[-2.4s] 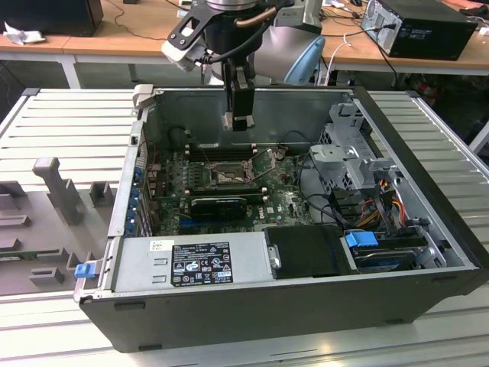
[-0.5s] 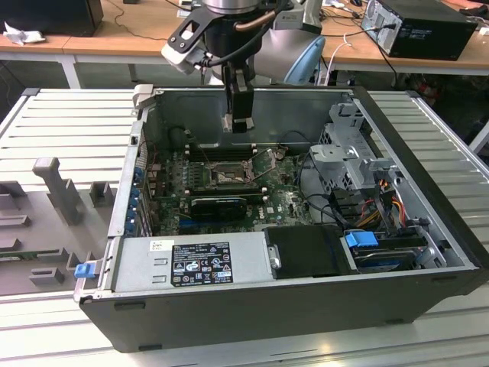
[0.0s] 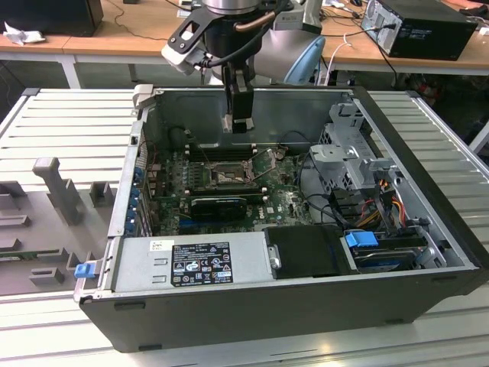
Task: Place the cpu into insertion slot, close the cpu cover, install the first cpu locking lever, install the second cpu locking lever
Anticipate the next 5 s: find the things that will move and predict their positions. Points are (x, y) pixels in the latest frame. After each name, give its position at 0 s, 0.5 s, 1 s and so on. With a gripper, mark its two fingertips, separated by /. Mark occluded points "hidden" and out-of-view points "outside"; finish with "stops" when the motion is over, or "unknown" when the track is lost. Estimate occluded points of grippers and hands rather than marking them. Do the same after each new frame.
square silver CPU: (238, 124) (238, 125) (238, 127) (237, 129) (237, 132) (237, 135) (237, 137) (236, 139) (236, 141) stops
gripper: (239, 134)/(235, 118) (239, 135)/(235, 118) (238, 137)/(236, 120) (238, 138)/(236, 122) (238, 142)/(234, 126) (238, 145)/(234, 128) (237, 147)/(234, 131) (237, 149)/(233, 133) (237, 151)/(233, 134) stops

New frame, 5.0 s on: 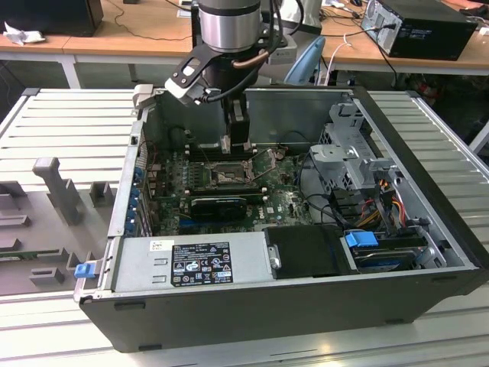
square silver CPU: (236, 144) (236, 148) (235, 152) (235, 156) (235, 157) (234, 158) (234, 159) (234, 161) stops
gripper: (237, 154)/(233, 138) (236, 157)/(233, 140) (235, 164)/(232, 148) (235, 166)/(232, 150) (235, 167)/(232, 151) (235, 168)/(232, 152) (235, 170)/(232, 153) (234, 171)/(232, 155) stops

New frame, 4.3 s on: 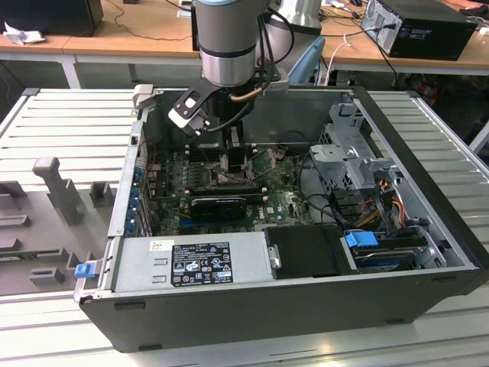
square silver CPU: (234, 163) (234, 164) (233, 165) (233, 166) (232, 167) (231, 169) (231, 171) stops
gripper: (234, 173)/(231, 157) (234, 174)/(231, 158) (234, 175)/(231, 159) (234, 176)/(231, 160) (233, 177)/(230, 162) (231, 180)/(229, 164) (230, 181)/(228, 165) stops

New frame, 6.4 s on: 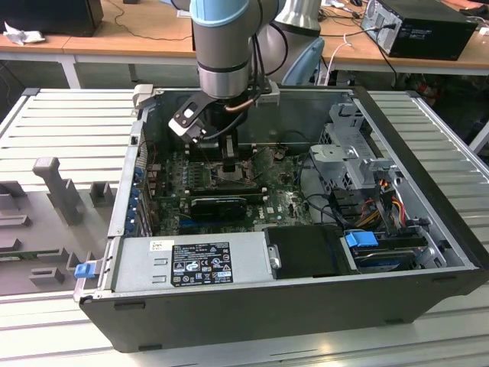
gripper: (229, 175)/(229, 170) (229, 171)/(229, 171) (230, 171)/(230, 170) (230, 170)/(230, 170) (230, 169)/(230, 169) (232, 169)/(232, 169) (232, 167)/(232, 167) (232, 167)/(232, 167) (232, 167)/(232, 167) (233, 164)/(233, 164) (233, 162)/(233, 162)

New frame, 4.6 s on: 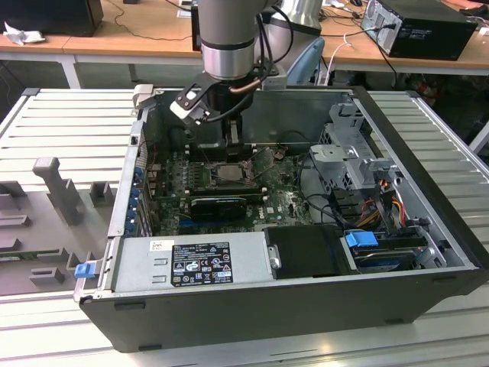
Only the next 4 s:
gripper: (233, 163)/(233, 163) (233, 162)/(233, 161) (233, 161)/(233, 161) (233, 160)/(233, 160) (233, 160)/(233, 160) (233, 159)/(233, 158) (234, 157)/(234, 157) (243, 156)/(243, 156) (254, 156)/(254, 156)

